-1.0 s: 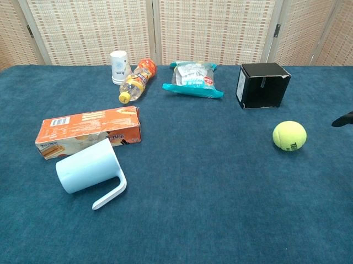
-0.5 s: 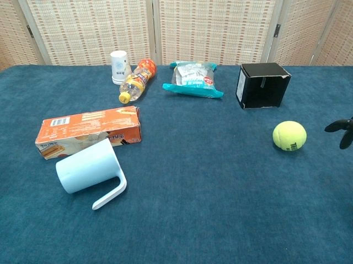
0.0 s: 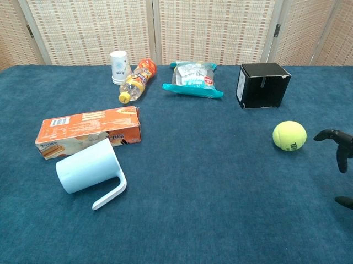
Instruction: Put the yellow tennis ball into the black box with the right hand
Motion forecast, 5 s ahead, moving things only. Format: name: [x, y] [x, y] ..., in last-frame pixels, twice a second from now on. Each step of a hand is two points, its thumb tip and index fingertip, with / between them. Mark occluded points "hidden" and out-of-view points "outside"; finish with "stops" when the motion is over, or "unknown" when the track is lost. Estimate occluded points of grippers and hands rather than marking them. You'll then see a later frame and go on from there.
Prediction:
yellow tennis ball: [290, 136] [290, 136] [289, 135] [283, 131] [272, 125] [267, 118] [260, 111] [256, 104] [259, 100] [258, 94] [256, 89]
five-fingered robot hand: [336, 199]/[343, 171] [310, 191]/[327, 177] [294, 178]/[316, 173] [281, 163]/[302, 163] [273, 153]/[292, 158] [267, 145]/[283, 150] [261, 137]/[275, 141] [258, 127]/[272, 130] [260, 122]/[272, 124] [256, 118]/[268, 119] [254, 120]/[267, 120]

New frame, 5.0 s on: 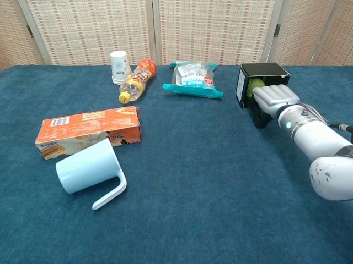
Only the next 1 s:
five-fingered robot hand: [254, 120]/[267, 120] [250, 123]/[261, 122] [255, 136]/[254, 111]

